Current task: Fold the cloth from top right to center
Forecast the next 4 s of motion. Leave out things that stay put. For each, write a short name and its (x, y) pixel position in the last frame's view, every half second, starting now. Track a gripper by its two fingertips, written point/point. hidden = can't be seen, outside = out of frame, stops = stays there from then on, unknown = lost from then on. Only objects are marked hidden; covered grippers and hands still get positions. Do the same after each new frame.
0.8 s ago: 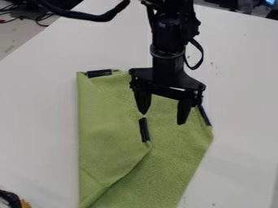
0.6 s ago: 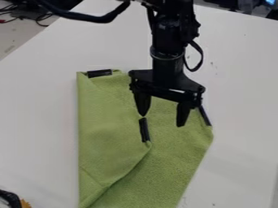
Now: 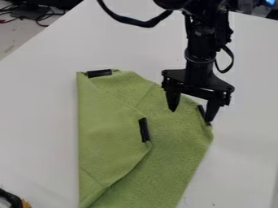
green cloth with black tape: (136, 141) (136, 141) (136, 141) (140, 139) (146, 136) (149, 133) (140, 139) (134, 143) (122, 144)
black robot gripper: (173, 112)/(208, 122) (190, 114)/(222, 122) (192, 115)/(217, 122) (200, 113)/(207, 116) (201, 99)/(208, 101) (197, 85)/(204, 87) (147, 98)/(154, 98) (115, 116)/(122, 114) (98, 125)/(105, 124)

